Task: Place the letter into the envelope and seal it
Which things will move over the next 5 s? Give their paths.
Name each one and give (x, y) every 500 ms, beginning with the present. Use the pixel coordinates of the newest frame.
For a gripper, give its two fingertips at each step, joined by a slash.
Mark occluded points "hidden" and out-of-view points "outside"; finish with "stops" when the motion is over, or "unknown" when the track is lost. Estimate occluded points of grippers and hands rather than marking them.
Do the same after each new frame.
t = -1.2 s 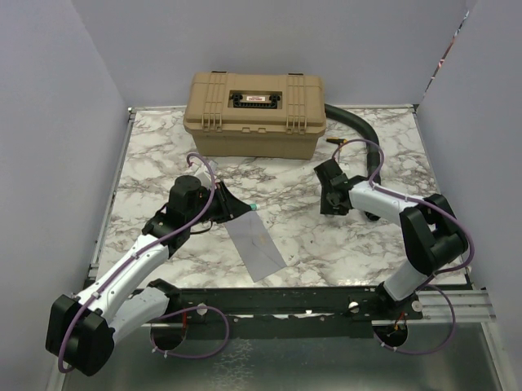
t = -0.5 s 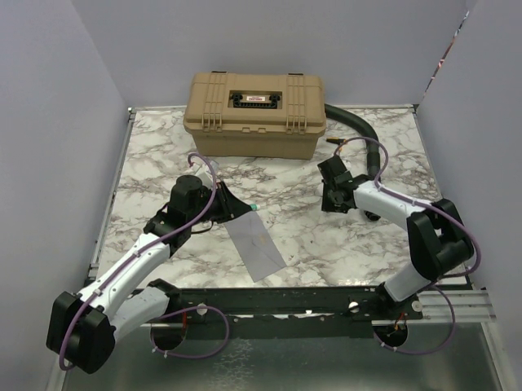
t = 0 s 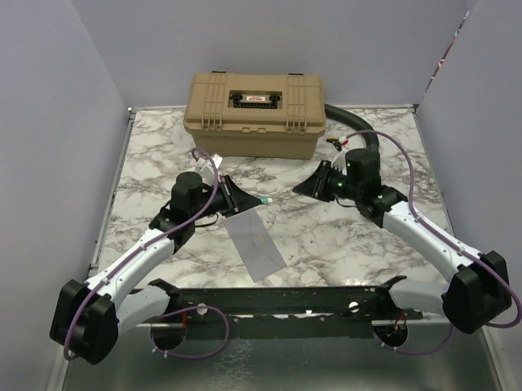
green and white glue stick: (261, 200) (268, 201) (268, 199) (268, 194) (268, 188) (266, 183) (263, 182) (260, 186) (259, 186) (258, 183) (257, 181)
white glue cap: hidden (285, 192) (280, 198) (279, 193) (280, 187) (278, 184) (273, 186) (269, 192) (269, 190) (268, 186) hidden
robot's left gripper: (259, 202)/(261, 201) (265, 202)/(266, 202) (266, 200)/(267, 200) (265, 195)/(266, 195) (265, 188)/(266, 187) (265, 183)/(265, 183) (261, 176)/(262, 176) (260, 177)/(261, 177) (256, 176)/(256, 174) stops
robot's right gripper: (296, 189)/(298, 190) (285, 189)/(287, 189) (281, 196)/(282, 196) (279, 190)/(280, 191) (280, 185)/(281, 186) (276, 181)/(276, 182) (267, 185)/(267, 186) (267, 189)/(267, 190) (268, 188)/(269, 193) (267, 186)/(269, 190) (264, 185)/(264, 186)

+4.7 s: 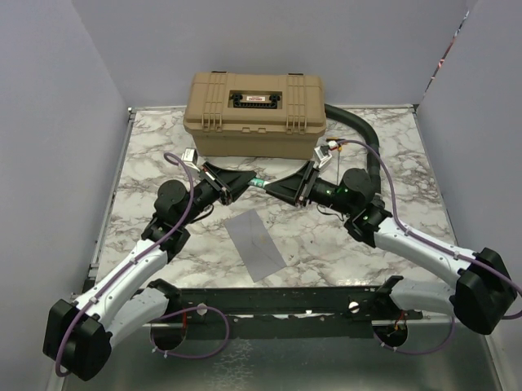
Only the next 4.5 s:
green and white glue stick: (258, 182) (257, 179) (255, 175) (263, 182) (272, 186) (270, 192) (265, 191) (267, 185) (269, 178) (272, 172)
white glue cap: (268, 186) hidden hidden hidden hidden hidden hidden (277, 188) (279, 181) (281, 174)
robot's left gripper: (256, 175)/(256, 173) (255, 174)/(254, 172) (254, 171)/(255, 169) (261, 182)/(263, 179) (254, 200)/(269, 192) (240, 212)/(259, 204) (227, 217)/(250, 210) (205, 208)/(233, 201) (151, 181)/(185, 172) (113, 176)/(152, 165)
robot's right gripper: (265, 186)/(267, 189) (262, 183)/(263, 184) (261, 179)/(261, 180) (272, 188)/(272, 190) (285, 190)/(285, 192) (273, 194)/(274, 197) (268, 188)/(273, 198) (286, 186)/(298, 197) (337, 188)/(357, 198) (375, 178)/(402, 193)

